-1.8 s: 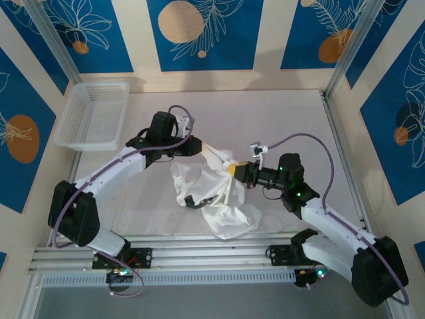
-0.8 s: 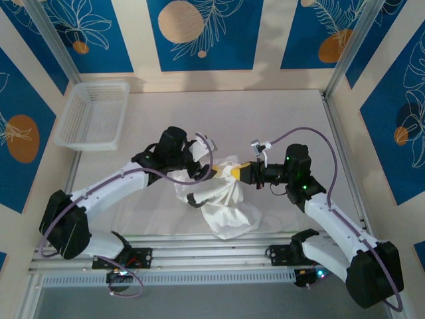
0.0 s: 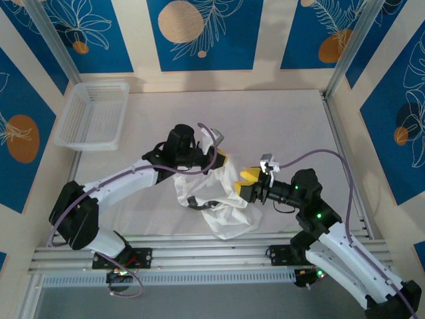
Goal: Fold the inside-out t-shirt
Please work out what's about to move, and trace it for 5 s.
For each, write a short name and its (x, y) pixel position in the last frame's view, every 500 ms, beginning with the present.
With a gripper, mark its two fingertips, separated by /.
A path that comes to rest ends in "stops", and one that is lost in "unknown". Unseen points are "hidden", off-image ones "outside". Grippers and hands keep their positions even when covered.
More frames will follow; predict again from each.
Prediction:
robot's left gripper: (228, 158)/(228, 158) (215, 151)/(226, 165) (183, 154)/(200, 157) (180, 153)/(197, 156) (180, 154)/(198, 156) (180, 155)/(197, 158) (180, 156)/(197, 159) (184, 159)/(201, 162) (198, 162)/(214, 167) (189, 161)/(208, 166) (190, 162)/(208, 167)
robot's right gripper: (235, 182)/(241, 173) (244, 172)/(256, 167) (219, 161)/(235, 156) (227, 172)/(235, 170) (234, 176)/(244, 180) (228, 172)/(232, 174) (257, 190)/(257, 190) (256, 195)/(266, 199) (248, 198)/(251, 200) (207, 211)/(214, 211) (242, 201)/(250, 204)

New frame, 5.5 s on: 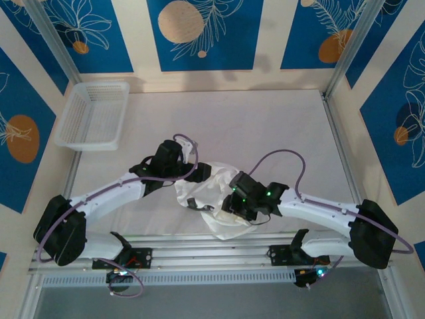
white t-shirt: (220, 197) (220, 197) (220, 197) (220, 197) (220, 196) (220, 196) (220, 195) (220, 194) (213, 188) (211, 190) (210, 188)
robot's left gripper: (191, 163)/(209, 168) (197, 166)/(213, 172) (220, 185)/(225, 186) (222, 182)/(223, 182) (225, 178)/(226, 178) (225, 178)/(225, 178) (208, 166)/(219, 172) (195, 201)/(202, 203) (182, 167)/(182, 167) (174, 156)/(179, 157) (175, 169)/(188, 170)
robot's right gripper: (226, 208)/(237, 212) (243, 211)/(243, 211) (252, 211)/(254, 212) (255, 212)/(262, 215) (237, 205)/(248, 207) (233, 210)/(239, 210) (242, 189)/(242, 189) (247, 164)/(248, 165) (256, 165)/(256, 165) (257, 206)/(257, 206) (248, 208)/(257, 213)

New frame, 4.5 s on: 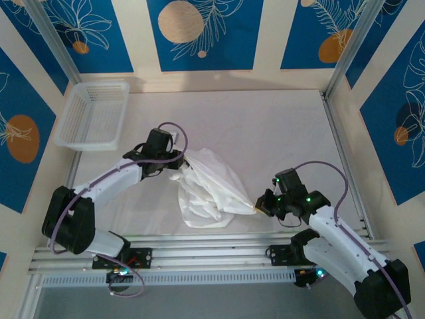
white t-shirt: (211, 190) (210, 188) (209, 188) (209, 188) (209, 188) (209, 188) (209, 188) (207, 184) (210, 178) (229, 166) (243, 157)
robot's left gripper: (174, 157)/(180, 157) (175, 169)/(188, 170) (175, 169)/(190, 170) (175, 169)/(190, 170) (176, 170)/(190, 171) (176, 170)/(190, 171) (176, 170)/(190, 171) (176, 177)/(191, 179) (211, 215)/(224, 230) (206, 202)/(206, 202) (132, 120)/(132, 120)
robot's right gripper: (257, 206)/(257, 206) (248, 208)/(257, 214) (241, 215)/(251, 217) (232, 211)/(246, 212) (234, 213)/(245, 214) (233, 212)/(243, 212) (237, 210)/(238, 210) (243, 190)/(243, 190) (257, 149)/(257, 149) (283, 133)/(283, 133) (346, 98)/(346, 98)

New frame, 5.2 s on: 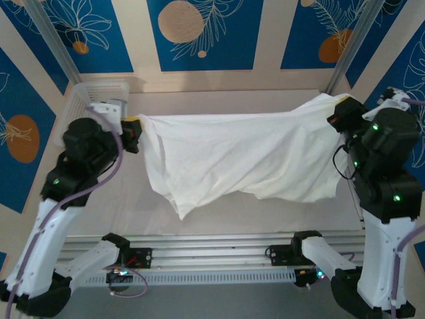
white t-shirt: (244, 156) (243, 173) (243, 190) (242, 193) (246, 176) (250, 161) (251, 169) (251, 176) stops
robot's left gripper: (139, 118)/(139, 118) (164, 163)/(170, 162) (177, 156)/(187, 158) (177, 156)/(179, 157) (158, 135)/(158, 135) (159, 136)/(159, 136) (164, 165)/(164, 165) (156, 156)/(164, 154) (160, 172)/(165, 172) (164, 170)/(172, 169) (163, 168)/(163, 168)
robot's right gripper: (347, 99)/(347, 99) (290, 158)/(290, 158) (271, 155)/(271, 155) (273, 152)/(273, 152) (306, 136)/(306, 136) (313, 134)/(313, 134) (294, 167)/(294, 167) (291, 152)/(291, 152) (286, 150)/(286, 150) stops

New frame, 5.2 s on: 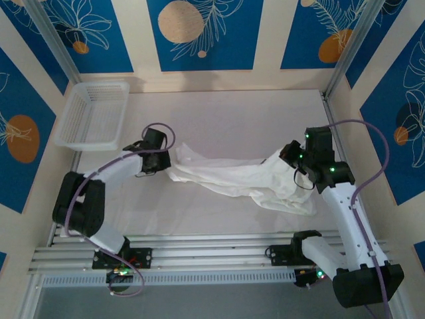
white t-shirt: (251, 179) (239, 105) (239, 118) (230, 148) (239, 164) (259, 183) (259, 183) (250, 176) (240, 167) (233, 158) (231, 156)
robot's left gripper: (163, 164)/(163, 164) (118, 66)/(118, 66) (48, 59)/(48, 59) (58, 58)/(58, 58) (135, 75)/(150, 72) (153, 80)/(171, 77) (207, 163)/(207, 163) (190, 151)/(190, 151) (167, 133)/(167, 133) (157, 117)/(162, 114) (168, 131)/(179, 129)
robot's right gripper: (285, 151)/(285, 151) (343, 44)/(343, 44) (416, 24)/(416, 24) (388, 21)/(388, 21) (287, 39)/(299, 44) (312, 68)/(327, 79) (299, 162)/(299, 162) (282, 169)/(282, 169) (258, 152)/(258, 152) (251, 128)/(253, 130) (292, 176)/(297, 184)

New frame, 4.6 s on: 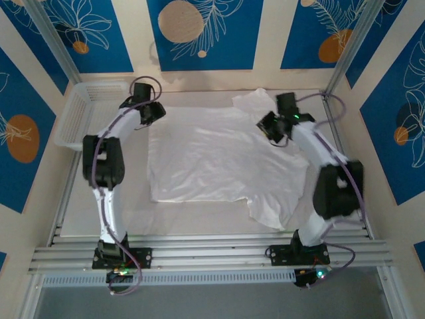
white t-shirt: (231, 156) (231, 156) (231, 156) (231, 156) (231, 156) (231, 155) (230, 155) (230, 155) (230, 153) (230, 148) (230, 147)
robot's left gripper: (155, 117)/(162, 112) (169, 146)/(181, 144) (154, 168)/(167, 167) (149, 173)/(164, 172) (142, 200)/(154, 196) (146, 202)/(155, 200) (139, 192)/(140, 192) (142, 195)/(151, 193) (144, 192)/(144, 192) (141, 164)/(145, 163) (142, 158)/(151, 156)
robot's right gripper: (261, 127)/(264, 131) (290, 181)/(296, 189) (299, 188)/(304, 197) (299, 196)/(300, 197) (295, 182)/(295, 182) (291, 183)/(291, 183) (297, 184)/(297, 185) (294, 184)/(294, 184) (295, 183)/(295, 183) (302, 175)/(302, 175) (299, 172)/(299, 172)

